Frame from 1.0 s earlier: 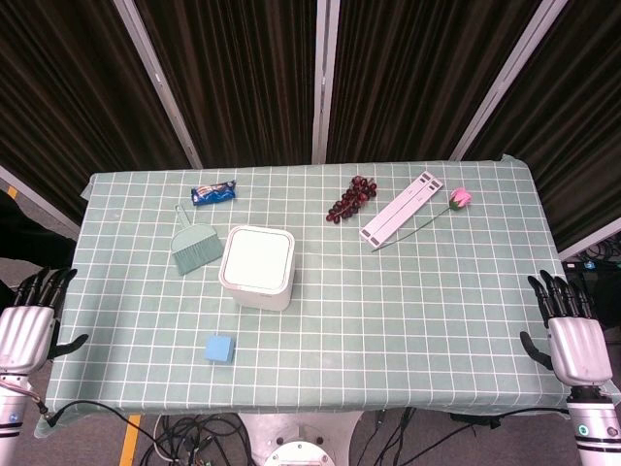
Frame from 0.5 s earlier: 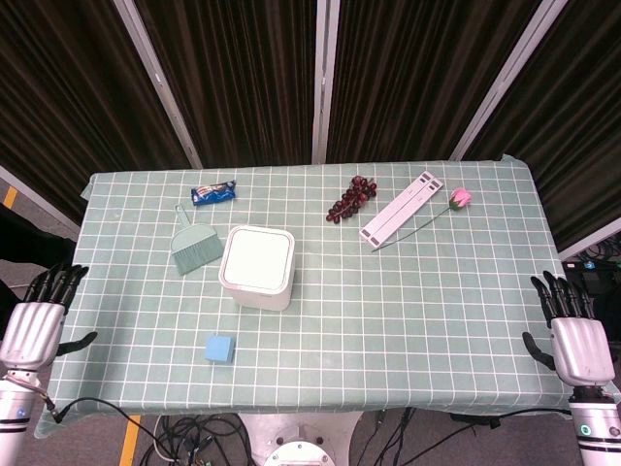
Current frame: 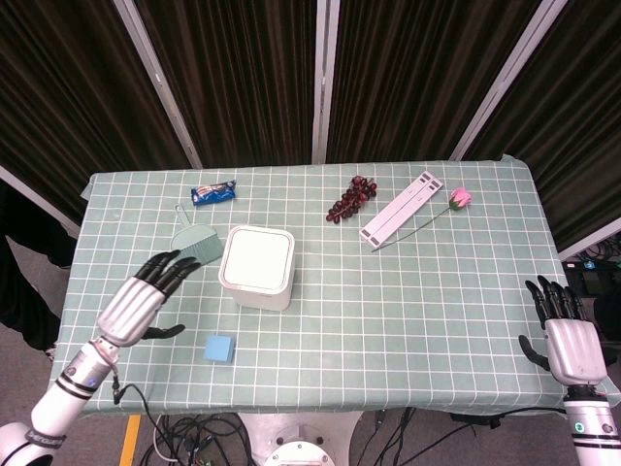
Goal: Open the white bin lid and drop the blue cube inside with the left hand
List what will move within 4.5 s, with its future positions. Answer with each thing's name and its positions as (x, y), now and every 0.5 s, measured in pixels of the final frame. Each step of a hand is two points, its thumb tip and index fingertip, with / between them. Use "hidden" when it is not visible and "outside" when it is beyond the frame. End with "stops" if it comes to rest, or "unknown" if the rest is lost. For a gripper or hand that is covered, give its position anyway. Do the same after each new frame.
blue cube: (219, 349) (219, 349) (219, 349) (219, 349) (219, 349) (219, 349) (219, 349) (218, 350) (189, 292) (244, 274)
left robot hand: (184, 327)/(200, 263) (237, 331)/(270, 276) (234, 328)/(267, 274) (210, 316)/(233, 259) (160, 335)/(172, 274) (205, 369)/(230, 319) (220, 373)/(243, 334) (222, 365)/(232, 341) (198, 306)/(201, 283) (254, 290)/(259, 266)
right robot hand: (520, 336)/(526, 282) (526, 335)/(533, 281) (526, 334)/(535, 280) (525, 333)/(534, 279) (524, 332)/(533, 277) (531, 330)/(541, 275) stops

